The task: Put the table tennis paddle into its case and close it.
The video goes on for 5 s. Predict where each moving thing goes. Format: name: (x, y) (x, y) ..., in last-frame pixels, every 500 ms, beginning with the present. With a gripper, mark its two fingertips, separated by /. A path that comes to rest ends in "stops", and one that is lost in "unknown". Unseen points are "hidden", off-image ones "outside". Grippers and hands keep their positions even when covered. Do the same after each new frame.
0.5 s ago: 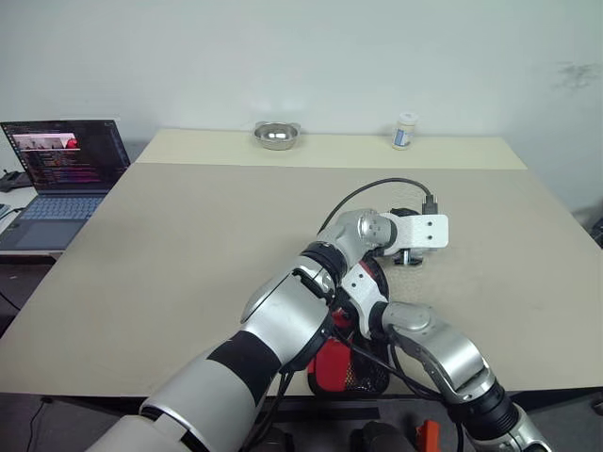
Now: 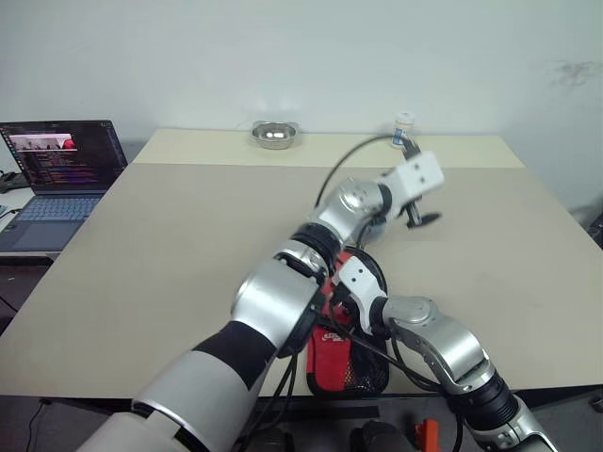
blue plush zipper charm: (370, 224) (371, 224) (371, 223) (369, 223) (361, 224) (366, 228) (411, 245) (433, 296) (439, 382) (421, 412) (403, 443)
red and black paddle case: (343, 319) (343, 318) (343, 318) (344, 318) (343, 318) (345, 319) (353, 320) (360, 323) (368, 327) stops
left gripper: (441, 215)/(425, 178) (403, 250)/(392, 213) (366, 285)/(358, 249) (351, 299)/(346, 263) (352, 300)/(346, 263) (354, 301)/(347, 263) (362, 302)/(354, 266) (374, 304)/(365, 268) (388, 308)/(379, 272) stops
right gripper: (316, 301)/(331, 277) (344, 275)/(364, 251) (372, 248)/(398, 226) (371, 225)/(395, 209) (353, 222)/(367, 212) (353, 223)/(361, 218) (402, 239)/(409, 232) (424, 292)/(431, 283) (430, 379)/(437, 368) (432, 398)/(437, 367) (433, 418)/(436, 365)

